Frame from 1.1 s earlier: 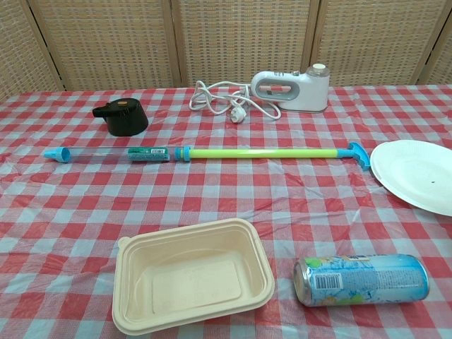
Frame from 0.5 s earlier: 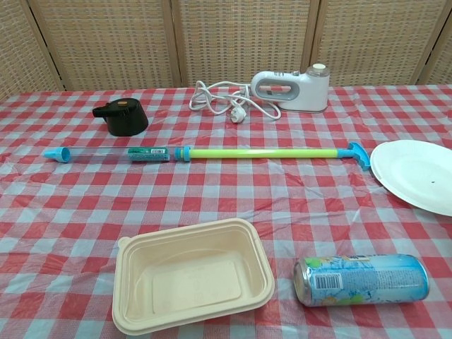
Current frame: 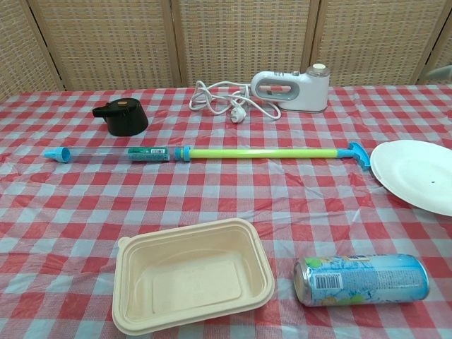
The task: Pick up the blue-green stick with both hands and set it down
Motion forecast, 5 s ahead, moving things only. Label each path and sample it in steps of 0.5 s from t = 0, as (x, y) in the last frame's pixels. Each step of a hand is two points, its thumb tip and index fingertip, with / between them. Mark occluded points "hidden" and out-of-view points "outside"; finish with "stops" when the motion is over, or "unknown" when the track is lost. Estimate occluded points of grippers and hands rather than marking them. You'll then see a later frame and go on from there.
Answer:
blue-green water squirter stick: (205, 154) (205, 154) (205, 154) (205, 154) (205, 154) (204, 155) (196, 148) (185, 124) (178, 107) (177, 101) (174, 97)
right robot hand: (451, 161)/(424, 78) (378, 154)/(354, 102) (344, 150)/(332, 124) (337, 150)/(331, 133) (337, 159)/(333, 148) (341, 160)/(339, 151) (336, 154)/(334, 143) (333, 137)/(333, 125) (341, 125)/(340, 112) (344, 121)/(343, 107) (344, 120)/(343, 105)

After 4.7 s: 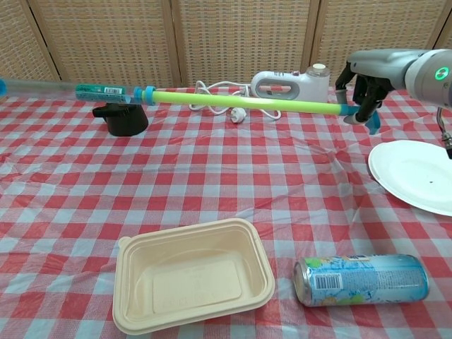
blue-green water squirter stick: (175, 98) (174, 96) (172, 95) (173, 100) (177, 105) (188, 114) (192, 123) (196, 129) (198, 134) (203, 138) (210, 165)
left robot hand: outside outside (0, 90)/(4, 76) (0, 95)/(4, 85) (4, 97)/(15, 84) (35, 107)/(46, 95) (59, 120)/(69, 108) (75, 129)/(85, 116) (81, 133)/(91, 121) (88, 138)/(98, 125) (93, 147)/(115, 114)
right robot hand: (344, 120)/(343, 106) (344, 119)/(343, 105) (343, 119)/(343, 105) (345, 119)/(344, 105) (335, 126)/(333, 112) (318, 135)/(315, 120) (304, 140)/(301, 125) (296, 145)/(292, 129) (292, 149)/(289, 133) (291, 153)/(290, 136) (311, 163)/(294, 129)

